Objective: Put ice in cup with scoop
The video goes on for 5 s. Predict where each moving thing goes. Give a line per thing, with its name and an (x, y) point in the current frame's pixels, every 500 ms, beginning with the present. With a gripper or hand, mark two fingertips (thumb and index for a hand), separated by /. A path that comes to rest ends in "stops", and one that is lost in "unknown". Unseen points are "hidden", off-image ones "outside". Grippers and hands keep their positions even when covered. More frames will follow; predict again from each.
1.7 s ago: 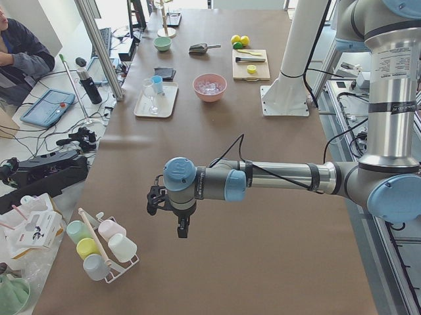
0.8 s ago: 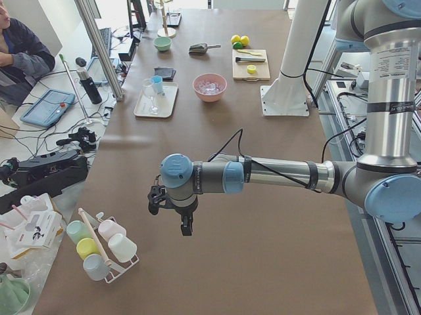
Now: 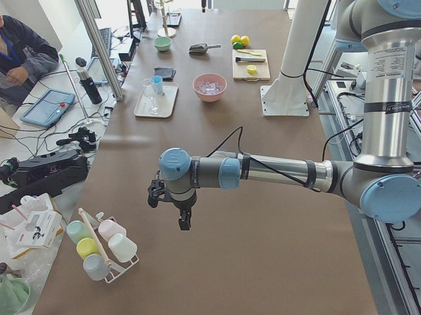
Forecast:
metal scoop: (201, 49) (201, 49) (201, 49) (201, 49) (201, 49) (201, 47) (202, 43) (201, 39) (198, 36) (200, 37) (202, 38)
seated person's hand: (9, 73)/(8, 80) (14, 78)/(14, 85) (19, 83)/(19, 90) (20, 83)/(20, 91) (20, 83)/(20, 91) (20, 83)/(20, 91) (20, 83)/(20, 91) (16, 76)/(15, 83) (6, 58)/(3, 64) outside outside
robot's left gripper: (188, 226)/(190, 203) (185, 217)/(189, 195) (179, 184)/(188, 165) (185, 142)/(197, 129) (194, 123)/(208, 113) (197, 116)/(212, 109) (197, 109)/(212, 104) (193, 108)/(208, 105) (197, 99)/(212, 100) (197, 103)/(212, 104) (198, 104)/(212, 104)
robot's right gripper: (205, 14)/(206, 9) (202, 29)/(205, 25) (209, 40)/(211, 35) (215, 50)/(216, 44) (215, 53)/(216, 47) (214, 54)/(215, 50) (219, 49)/(219, 48) (217, 44)/(217, 42) (213, 39)/(212, 38) (216, 30)/(214, 29) (217, 24)/(214, 23)

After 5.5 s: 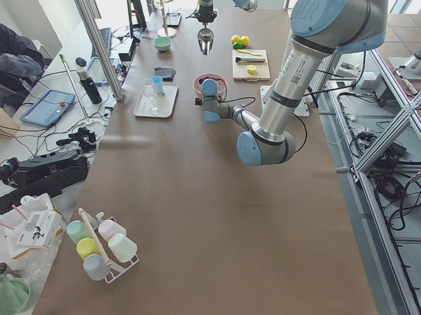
metal scoop: (205, 40) (208, 48) (210, 57) (211, 63) (209, 68) (208, 72) (207, 75) stops
robot's right gripper: (208, 26)/(204, 26) (209, 32)/(205, 32) (211, 39)/(207, 40) (209, 43)/(206, 44) (209, 47)/(206, 48) (207, 52)/(204, 52) (204, 58)/(201, 58) (207, 63)/(204, 63) (210, 66)/(207, 66) (211, 69)/(208, 69) (212, 73)/(209, 72)

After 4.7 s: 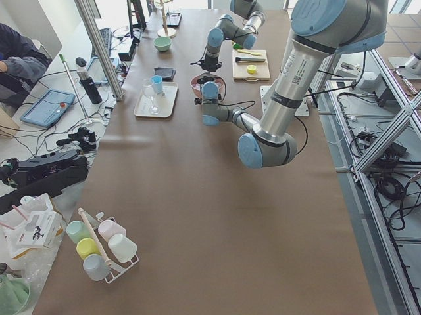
metal scoop: (207, 79) (207, 77) (208, 73) (209, 69) (209, 65) (195, 49) (183, 47) (171, 46) (161, 45) (163, 51) (165, 56)
robot's left gripper: (200, 103)/(214, 101) (200, 102)/(214, 99) (200, 102)/(215, 100) (200, 103)/(215, 100) (201, 103)/(215, 101) (200, 104)/(214, 101) (199, 106)/(214, 103) (197, 113)/(211, 108) (190, 127)/(203, 122) (173, 143)/(187, 137) (173, 184)/(183, 170)
robot's right gripper: (212, 72)/(209, 71) (212, 72)/(209, 71) (213, 71)/(210, 70) (215, 69)/(212, 68) (217, 64)/(214, 63) (206, 52)/(204, 51) (198, 44)/(196, 43) (192, 41)/(191, 40) (180, 46)/(179, 45) (180, 53)/(178, 51) (186, 53)/(185, 51)

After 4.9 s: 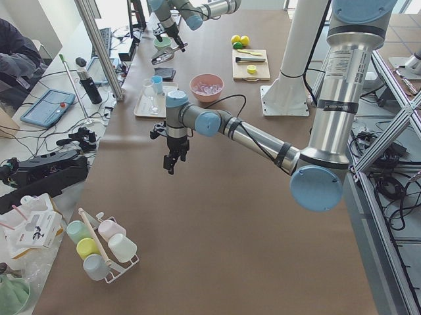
metal scoop: (164, 56) (165, 58) (165, 59) (166, 61) (166, 61) (166, 62) (166, 62) (165, 61) (164, 60) (165, 51) (168, 36)
robot's left gripper: (171, 173)/(182, 161) (186, 210)/(191, 190) (190, 223)/(192, 201) (191, 227)/(193, 204) (192, 227)/(193, 204) (193, 228)/(193, 205) (194, 232)/(194, 209) stops
robot's right gripper: (185, 53)/(184, 51) (187, 54)/(185, 52) (186, 52)/(184, 51) (184, 51)/(183, 49) (184, 51)/(182, 50) (184, 51)/(182, 49) (183, 50)/(181, 49) (181, 48)/(179, 47) (180, 46)/(178, 45) (177, 43)/(175, 42) (181, 27)/(179, 26)

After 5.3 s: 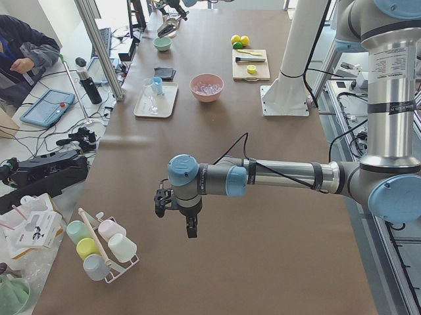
metal scoop: (169, 28) (180, 26) (191, 25) (197, 29) (199, 35) (202, 39) (203, 41) stops
seated person's hand: (15, 63)/(11, 69) (20, 67)/(18, 74) (26, 71)/(25, 78) stops
robot's right gripper: (188, 22)/(186, 21) (205, 20)/(205, 18) (212, 28)/(212, 26) (213, 36)/(213, 35) (215, 42)/(216, 40) (218, 44)/(218, 42) (218, 45)/(218, 43) (215, 44)/(215, 38) (199, 20)/(202, 15) outside (210, 0)/outside

